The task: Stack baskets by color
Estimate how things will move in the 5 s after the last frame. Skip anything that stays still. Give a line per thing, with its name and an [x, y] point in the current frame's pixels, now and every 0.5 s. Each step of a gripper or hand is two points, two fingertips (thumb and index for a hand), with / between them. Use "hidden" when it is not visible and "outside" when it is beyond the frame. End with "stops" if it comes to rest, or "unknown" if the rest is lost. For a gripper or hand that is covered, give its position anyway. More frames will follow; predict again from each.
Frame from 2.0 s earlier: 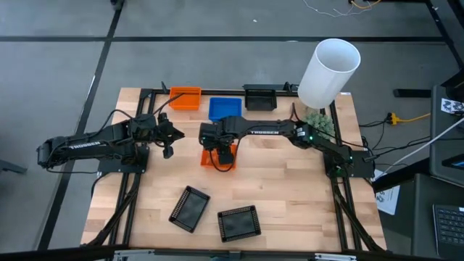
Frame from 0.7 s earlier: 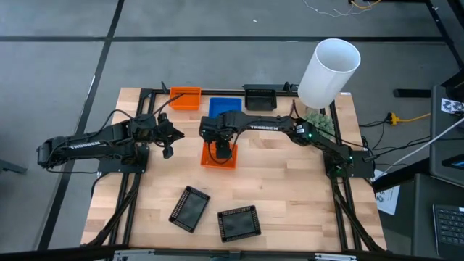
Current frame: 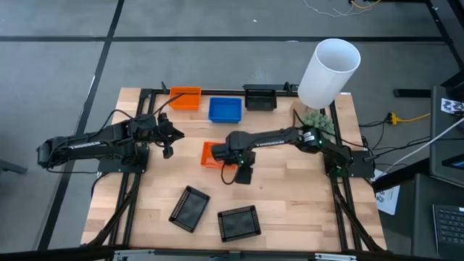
orange basket: [219, 156] [198, 149] [187, 142] [187, 142] [187, 142] [187, 142] [187, 142] [187, 142] [188, 139] [189, 111] [188, 81]
robot's left gripper: [185, 135]/[185, 136] [185, 134]/[185, 135] [185, 134]/[185, 135] [187, 130]/[187, 131] [186, 122]/[187, 126] [184, 126]/[185, 130] [188, 127]/[189, 131] [188, 129]/[189, 133] [190, 134]/[190, 135] [200, 96]/[200, 96] [188, 69]/[188, 69]
robot's right gripper: [250, 173]/[251, 166] [214, 145]/[217, 139] [241, 136]/[243, 129] [287, 146]/[291, 140] [266, 160]/[270, 154] [261, 164]/[262, 158] stops

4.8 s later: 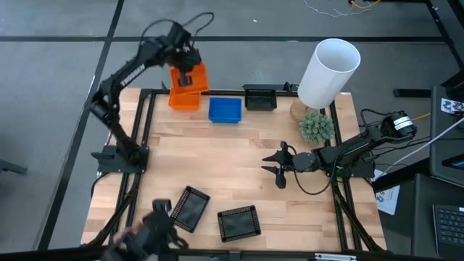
orange basket: [189, 78] [185, 86] [182, 94] [185, 95] [186, 98] stops
black basket: [189, 209] [189, 209] [189, 209] [189, 209] [189, 209] [189, 209] [194, 202] [201, 194] [207, 186] [214, 177] [221, 167]
hand on the left: [138, 236]/[139, 223] [139, 225]/[136, 213] [139, 216]/[134, 204] [143, 220]/[141, 208] [142, 222]/[138, 209] outside outside outside outside outside outside
robot's left gripper: [194, 68]/[194, 68] [186, 82]/[186, 82] [187, 88]/[187, 88] [190, 88]/[190, 89] [186, 87]/[185, 89] [188, 103]/[189, 105] [175, 167]/[176, 167] [192, 206]/[192, 206] [220, 171]/[220, 171] [225, 204]/[225, 204] [242, 226]/[242, 226]
robot's right gripper: [262, 167]/[263, 160] [262, 167]/[263, 160] [261, 167]/[263, 160] [261, 167]/[263, 160] [261, 167]/[263, 160] [261, 167]/[262, 160] [262, 167]/[263, 160] [262, 167]/[263, 160] [262, 169]/[263, 162] [263, 172]/[264, 165] [268, 140]/[273, 135]

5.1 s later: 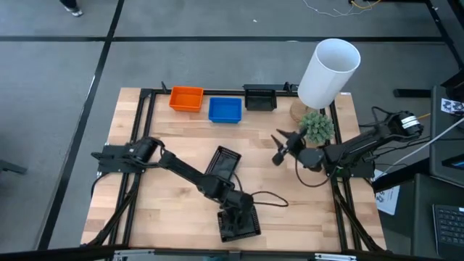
black basket: [239, 223] [249, 181] stops
robot's left gripper: [242, 223]/[242, 223] [260, 170]/[260, 170] [217, 169]/[217, 169] [194, 153]/[194, 153] [195, 146]/[195, 146] [194, 146]/[194, 146] stops
robot's right gripper: [271, 135]/[276, 130] [281, 125]/[286, 120] [274, 136]/[277, 130] [254, 155]/[255, 147] [254, 160]/[255, 153] [251, 165]/[252, 159] [243, 170]/[241, 163] [260, 184]/[257, 178] stops

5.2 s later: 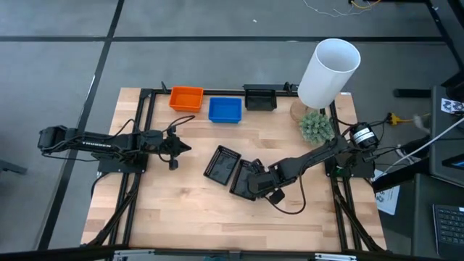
black basket: [246, 180] [250, 144] [254, 109] [252, 85] [257, 86] [259, 93] [259, 96] stops
hand on the right: outside outside outside [264, 260]/[273, 254] [275, 258]/[285, 250] [278, 259]/[288, 250] [280, 259]/[289, 252] [282, 260]/[291, 253] [282, 260]/[291, 252] outside outside
robot's right gripper: [259, 186]/[255, 181] [261, 180]/[261, 180] [258, 126]/[258, 125] [257, 99]/[257, 99] [263, 89]/[263, 89] [264, 97]/[264, 97] [263, 96]/[263, 96] [263, 103]/[263, 103] [261, 105]/[261, 104] [261, 107]/[261, 105] [264, 106]/[264, 100]

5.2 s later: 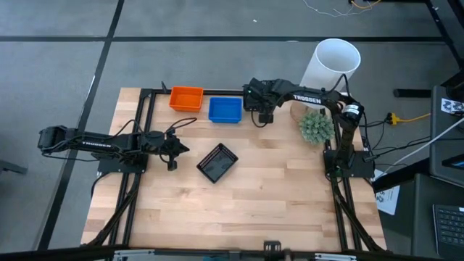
black basket: [218, 163] [218, 163] [218, 163] [219, 160] [230, 133] [250, 97] [259, 94] stops
hand on the right: outside outside outside outside outside outside [285, 259]/[293, 251] [287, 259]/[295, 249] [288, 258]/[297, 248] [287, 258]/[295, 248] [289, 252]/[295, 240]
robot's right gripper: [263, 108]/[263, 101] [236, 155]/[233, 148] [229, 172]/[225, 166] [229, 171]/[226, 165] [241, 153]/[241, 153] [257, 102]/[257, 102] [264, 107]/[264, 107] [264, 106]/[264, 105] [268, 108]/[268, 104] [264, 102]/[264, 98] [265, 99]/[265, 95]

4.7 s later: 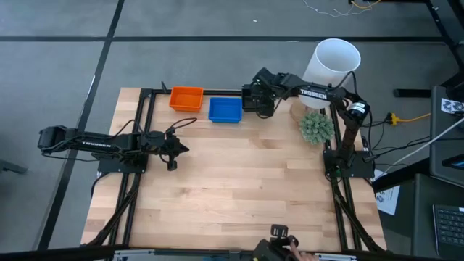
hand on the right: [286, 254]/[292, 243] [291, 251]/[297, 239] [294, 251]/[301, 238] outside outside [270, 260]/[279, 252] outside outside outside outside [236, 260]/[244, 254]
robot's right gripper: [262, 100]/[263, 96] [269, 100]/[270, 96] [273, 100]/[274, 96] [272, 100]/[273, 96] [250, 123]/[250, 119] [253, 115]/[254, 112] [252, 112]/[253, 108] [242, 144]/[241, 141] [224, 137]/[224, 133] [226, 130]/[226, 126] [226, 117]/[226, 114]

